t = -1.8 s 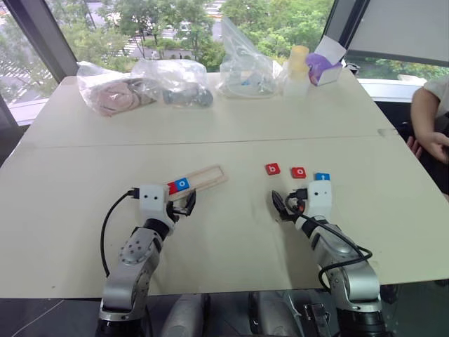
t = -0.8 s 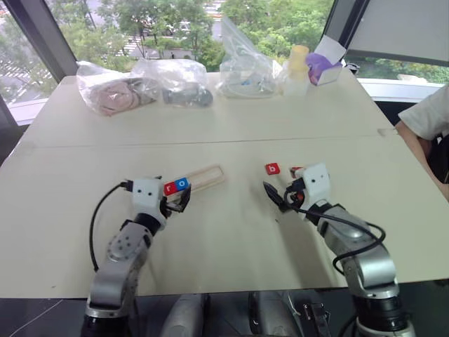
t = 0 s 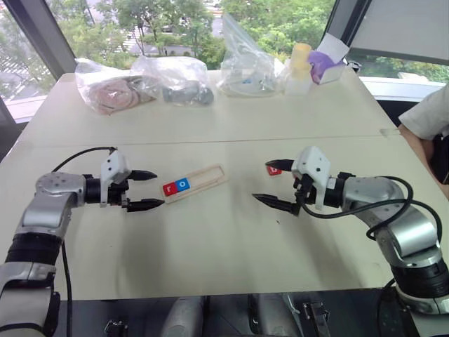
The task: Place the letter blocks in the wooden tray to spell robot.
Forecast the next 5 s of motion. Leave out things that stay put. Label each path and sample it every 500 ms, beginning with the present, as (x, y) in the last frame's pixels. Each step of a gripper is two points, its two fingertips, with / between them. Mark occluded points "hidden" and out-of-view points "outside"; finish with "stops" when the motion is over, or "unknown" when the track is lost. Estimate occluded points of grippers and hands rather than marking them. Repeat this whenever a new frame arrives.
wooden tray: (194, 184) (194, 184) (195, 183) (196, 183) (199, 187) (218, 215) (228, 228) (229, 228) (220, 230) stops
red letter r block: (170, 188) (170, 188) (170, 188) (172, 188) (175, 191) (191, 214) (199, 225) (200, 226) (191, 229) stops
blue letter o block: (182, 184) (182, 184) (183, 184) (184, 184) (187, 187) (205, 212) (213, 225) (214, 225) (206, 227) stops
red letter b block: (274, 169) (274, 169) (274, 169) (275, 170) (275, 170) (275, 170) (275, 170) (275, 170) (265, 168) stops
blue letter t block: hidden hidden (325, 180) (325, 180) (326, 180) hidden hidden hidden (314, 175) stops
left gripper: (158, 176)/(165, 201) (166, 180)/(172, 204) (168, 178)/(174, 203) (171, 178)/(176, 202) (174, 183)/(178, 206) (192, 204)/(191, 231) (201, 215)/(198, 244) (202, 215)/(199, 249) (186, 218)/(184, 253) (165, 220)/(169, 253) (171, 214)/(176, 249)
right gripper: (252, 195)/(265, 164) (250, 198)/(264, 166) (248, 199)/(263, 168) (249, 200)/(264, 169) (250, 200)/(265, 169) (256, 195)/(272, 165) (257, 192)/(274, 164) (255, 194)/(272, 166) (253, 176)/(276, 161) (250, 173)/(269, 159) (256, 174)/(269, 163)

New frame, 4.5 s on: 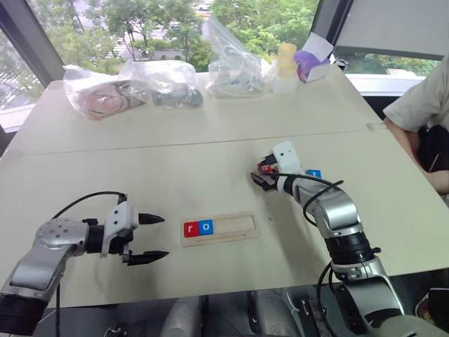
red letter b block: (265, 168) (265, 170) (280, 197) (290, 220) (291, 224) (288, 222) (284, 220) (264, 217) (242, 221) (224, 224) (225, 225)
left gripper: (165, 220)/(169, 253) (171, 214)/(176, 249) (180, 212)/(185, 247) (185, 211)/(189, 247) (186, 211)/(189, 247) (186, 214)/(189, 250) (187, 216)/(190, 253) (187, 216)/(191, 254) stops
right gripper: (250, 173)/(269, 159) (256, 174)/(269, 163) (272, 199)/(283, 190) (275, 221)/(294, 206) (280, 219)/(300, 200) (283, 223)/(293, 205) (286, 227)/(286, 211) (267, 224)/(265, 208) (245, 229)/(243, 213) (227, 232)/(226, 216) (228, 233)/(227, 217)

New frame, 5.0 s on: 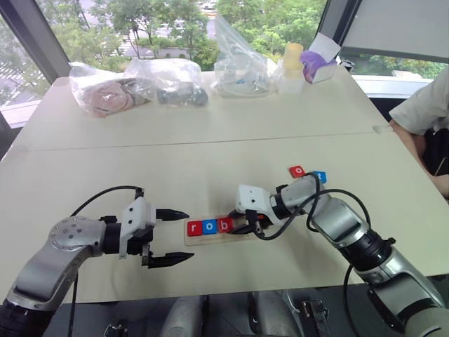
red letter o block: (297, 171) (299, 172) (297, 172) (296, 171) (299, 182) (303, 200) (304, 216) (303, 218) (302, 220) (300, 222) (280, 221)
left gripper: (189, 216)/(194, 254) (190, 215)/(196, 253) (194, 214)/(199, 252) (196, 213)/(201, 251) (198, 210)/(202, 248) (201, 207)/(205, 244) (204, 202)/(208, 239) (204, 205)/(208, 241) (204, 207)/(208, 244) (202, 209)/(206, 245) (199, 209)/(204, 246)
right gripper: (228, 233)/(227, 217) (241, 185)/(251, 162) (266, 166)/(288, 145) (280, 170)/(305, 156) (283, 183)/(306, 172) (290, 202)/(307, 192) (295, 218)/(307, 208) (300, 226)/(305, 207) (305, 234)/(303, 207) (303, 236)/(298, 210) (278, 230)/(275, 214)

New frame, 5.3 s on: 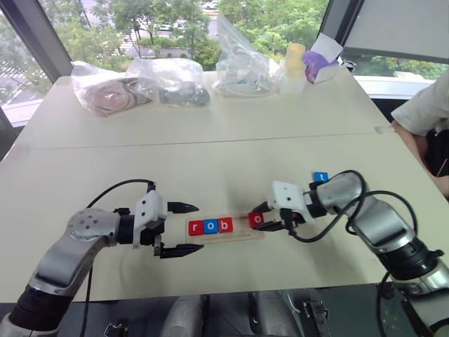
red letter o block: (256, 219) (240, 220) stops
blue letter t block: (321, 178) (321, 178) (320, 177) (320, 177) (320, 177) (317, 185) (308, 203) (296, 218) stops
right gripper: (253, 228)/(250, 212) (236, 230)/(235, 213) (236, 236)/(235, 213) (258, 211)/(267, 185) (296, 171)/(321, 156) (303, 184)/(325, 177) (298, 203)/(314, 198) (289, 215)/(303, 205) (303, 211)/(312, 188) (304, 225)/(299, 200) (299, 228)/(291, 206)

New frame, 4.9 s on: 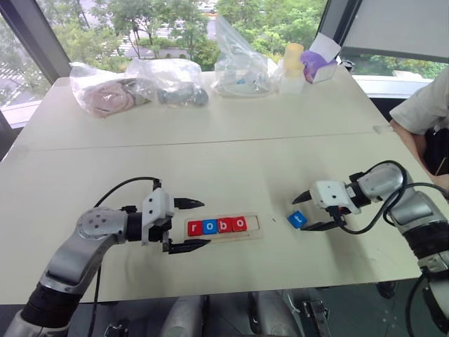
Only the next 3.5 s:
blue letter t block: (297, 220) (288, 218) (265, 215) (254, 220) (253, 219) (255, 221) (252, 223) (251, 223)
right gripper: (300, 229)/(292, 204) (289, 226)/(285, 210) (266, 223)/(264, 207) (255, 228)/(253, 212) (255, 228)/(252, 212) (256, 229)/(254, 213) (252, 231)/(250, 214) (250, 230)/(249, 214)

